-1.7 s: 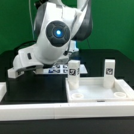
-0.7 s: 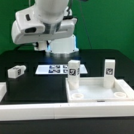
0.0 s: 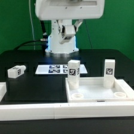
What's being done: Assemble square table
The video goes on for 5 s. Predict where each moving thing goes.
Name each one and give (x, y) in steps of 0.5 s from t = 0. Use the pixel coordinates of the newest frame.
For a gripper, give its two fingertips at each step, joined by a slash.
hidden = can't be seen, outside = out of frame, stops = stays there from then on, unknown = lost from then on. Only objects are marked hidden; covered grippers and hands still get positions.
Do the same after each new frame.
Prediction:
white table leg: (67, 34) (85, 36) (103, 38) (104, 42) (105, 50) (110, 54) (111, 60) (116, 65) (122, 69) (125, 74) (126, 76)
gripper: (65, 31)/(73, 30) (68, 31)/(77, 31) (99, 31)/(109, 31) (100, 30)/(109, 30) (100, 45)/(110, 43) (106, 47)/(117, 46) (106, 53)/(117, 52) (111, 57)/(122, 56) (116, 62)/(127, 61) (120, 67)/(132, 66) (120, 69)/(131, 68)

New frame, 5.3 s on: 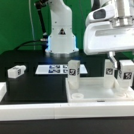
white table leg: (126, 76) (128, 74) (123, 77) (122, 79) (122, 80) (121, 81) (120, 81) stops
gripper: (120, 69)/(132, 68) (125, 65)/outside (117, 70)/(128, 69) (117, 70)/(129, 70) (117, 74)/(128, 73) (112, 74)/(133, 73) (110, 74)/outside (108, 75)/(133, 73) (106, 76)/(132, 73) (107, 77)/(133, 75) (114, 76)/(126, 76)

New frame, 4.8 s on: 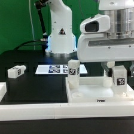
white table leg: (120, 81) (120, 81) (122, 81) (122, 82) (121, 83) (121, 83) (121, 83) (122, 83) (123, 83) (122, 83) (121, 83)
gripper: (112, 77)/(128, 76) (114, 76)/(126, 77) (119, 75)/(127, 78) (121, 76)/(126, 79) (117, 75)/outside (109, 78)/outside (110, 79)/outside (117, 79)/(128, 80) (125, 78)/(132, 81) (128, 79)/(132, 82) (120, 76)/outside

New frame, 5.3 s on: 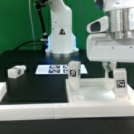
white table leg: (120, 83) (122, 83) (123, 83) (124, 83) (124, 83) (124, 84) (124, 84) (122, 84) (122, 84) stops
gripper: (116, 77)/outside (111, 79)/outside (118, 79)/(130, 80) (123, 79)/(129, 81) (123, 78)/(133, 80) (117, 78)/outside (109, 80)/outside (116, 80)/(129, 80) (116, 79)/(126, 81) (118, 79)/(121, 82) (117, 78)/(131, 83)

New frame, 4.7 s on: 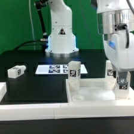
gripper: (118, 79)/(121, 83) (116, 79)/outside (109, 81)/outside (114, 81)/(131, 83) (118, 80)/(126, 83) (121, 81)/(121, 85) (116, 79)/(125, 86) (111, 79)/(133, 85) (116, 81)/(133, 83) (119, 81)/(128, 84) (124, 81)/(126, 84)

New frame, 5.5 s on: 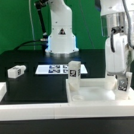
white table leg: (123, 86) (122, 86) (122, 86) (122, 86) (124, 86) (123, 86) (121, 86) (120, 86) (120, 86) stops
gripper: (126, 81)/(124, 84) (127, 80)/(126, 87) (122, 78)/outside (113, 81)/outside (117, 82)/(132, 85) (120, 82)/(126, 85) (124, 82)/(124, 86) (121, 82)/(120, 85) (120, 76)/(120, 83) (98, 59)/(98, 63) (99, 60)/(99, 64)

